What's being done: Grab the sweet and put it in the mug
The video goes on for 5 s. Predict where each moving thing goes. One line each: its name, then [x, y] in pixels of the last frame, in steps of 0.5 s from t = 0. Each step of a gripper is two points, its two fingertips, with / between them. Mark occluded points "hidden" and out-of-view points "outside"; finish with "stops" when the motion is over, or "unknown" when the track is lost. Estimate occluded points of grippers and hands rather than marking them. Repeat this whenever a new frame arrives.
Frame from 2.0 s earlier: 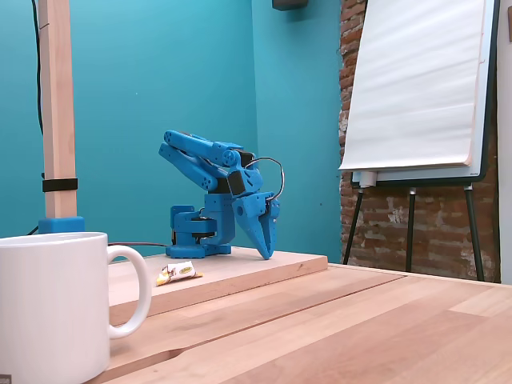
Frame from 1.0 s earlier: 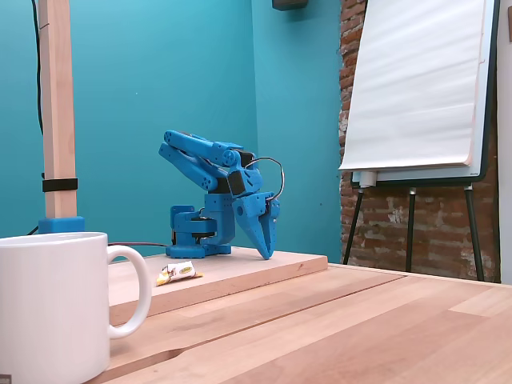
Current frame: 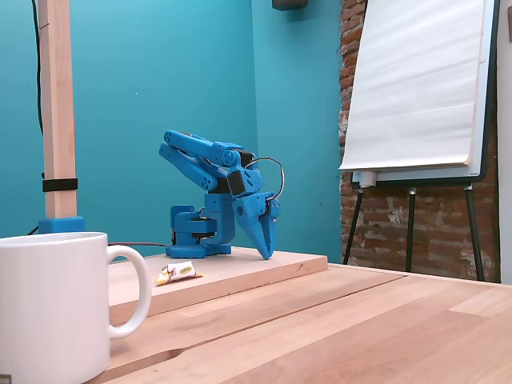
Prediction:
blue robot gripper: [266, 258]/[270, 255] [266, 258]/[270, 255] [266, 258]/[270, 255] [266, 258]/[270, 255] [266, 258]/[270, 255] [266, 258]/[270, 255] [265, 258]/[269, 254] [285, 158]/[289, 154] [243, 186]/[284, 151] [210, 210]/[253, 191] [177, 234]/[222, 230]

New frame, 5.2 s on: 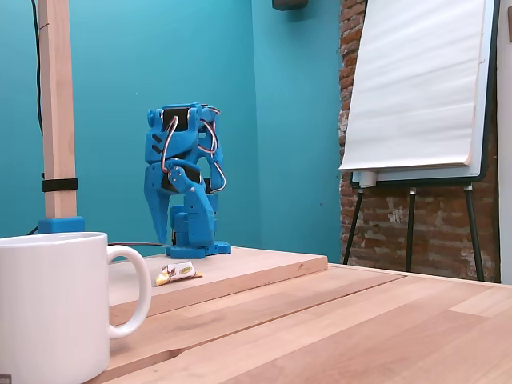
white and yellow wrapped sweet: [178, 273] [178, 273] [178, 273] [176, 273] [174, 246] [173, 189] [135, 145] [80, 143] [71, 132] [52, 124] [9, 165]
blue robot gripper: [163, 244]/[210, 246] [161, 259]/[210, 256] [159, 273]/[210, 266] [159, 275]/[187, 272] [159, 246]/[171, 246] [155, 182]/[167, 183] [117, 132]/[125, 133] [65, 132]/[67, 128] [55, 121]/[57, 115] [31, 120]/[37, 105] [5, 159]/[6, 141]

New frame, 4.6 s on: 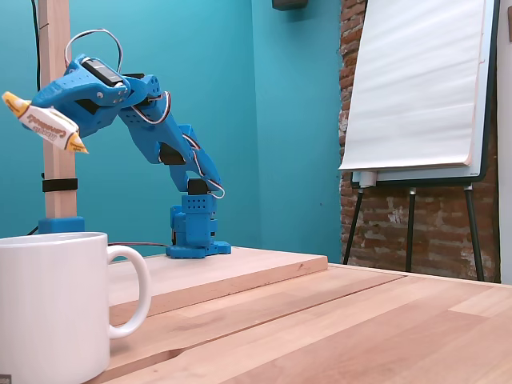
white and yellow wrapped sweet: [46, 123] [0, 175] [2, 179] hidden hidden hidden hidden hidden hidden hidden hidden
blue robot gripper: [24, 122]/[32, 104] [0, 168]/[0, 150] [0, 172]/[0, 156] [1, 171]/[15, 141] [2, 170]/[31, 125] [12, 163]/[43, 118] [35, 145]/[50, 123] [57, 136]/[59, 132] [70, 161]/[71, 157] [110, 192]/[111, 190] [192, 230]/[196, 226]

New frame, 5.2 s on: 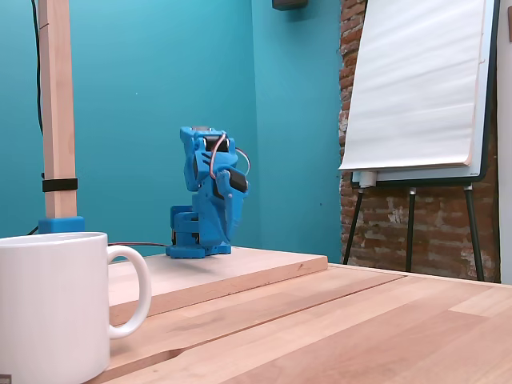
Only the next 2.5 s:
blue robot gripper: [226, 243]/[230, 238] [263, 234]/[266, 230] [268, 238]/[272, 234] [251, 256]/[255, 252] [245, 262]/[249, 259] [245, 262]/[249, 259]

